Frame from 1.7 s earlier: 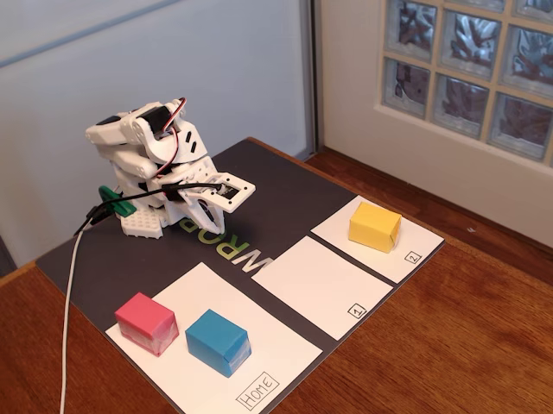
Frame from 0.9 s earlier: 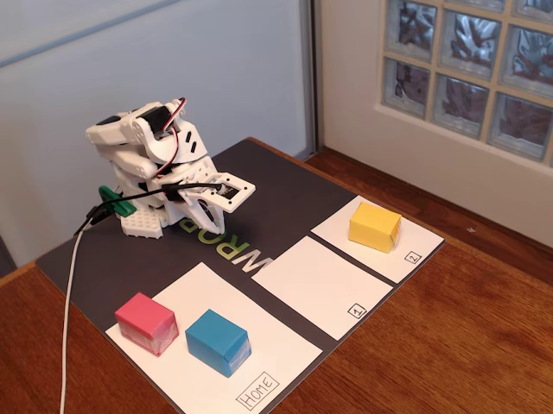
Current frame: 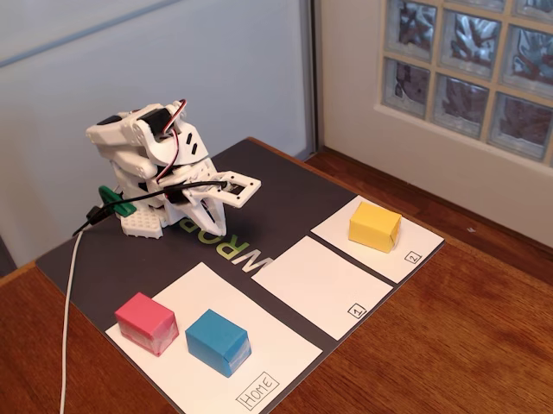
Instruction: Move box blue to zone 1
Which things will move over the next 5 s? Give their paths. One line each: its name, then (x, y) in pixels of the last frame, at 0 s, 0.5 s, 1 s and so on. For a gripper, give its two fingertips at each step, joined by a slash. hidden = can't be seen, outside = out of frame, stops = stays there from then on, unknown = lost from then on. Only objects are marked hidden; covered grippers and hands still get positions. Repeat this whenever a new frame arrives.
gripper: (212, 240)/(212, 240) (221, 232)/(221, 232) (227, 235)/(227, 235) (213, 285)/(213, 285) (221, 298)/(221, 298) (218, 295)/(218, 295) (219, 292)/(179, 348) (219, 284)/(181, 335) (221, 291)/(185, 341) (230, 313)/(194, 359) (235, 325)/(200, 371)

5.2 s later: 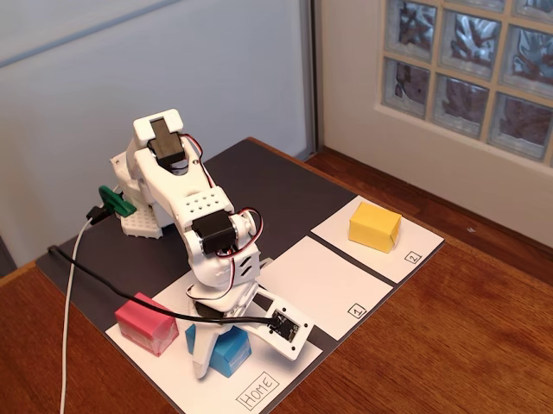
blue box: (219, 342) (224, 340) (220, 329) (270, 258) (315, 211) (320, 209) (308, 228) (312, 251) (321, 264) (318, 270) (316, 272)
gripper: (237, 330)/(204, 375) (237, 333)/(220, 357) (233, 318)/(216, 341) (276, 257)/(258, 277) (330, 202)/(318, 220) (329, 210)/(320, 228) (307, 226)/(298, 245) (322, 252)/(313, 271) (331, 263)/(322, 281) (329, 267)/(317, 290) (325, 269)/(307, 304)

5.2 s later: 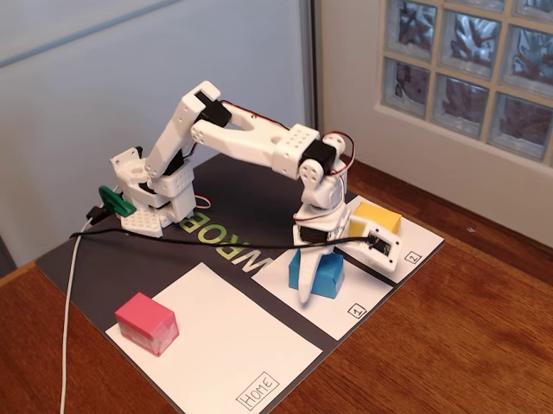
gripper: (328, 264)/(306, 303) (336, 223)/(315, 261) (295, 196)/(283, 213) (246, 212)/(245, 212) (211, 228)/(211, 228) (207, 241)/(207, 241) stops

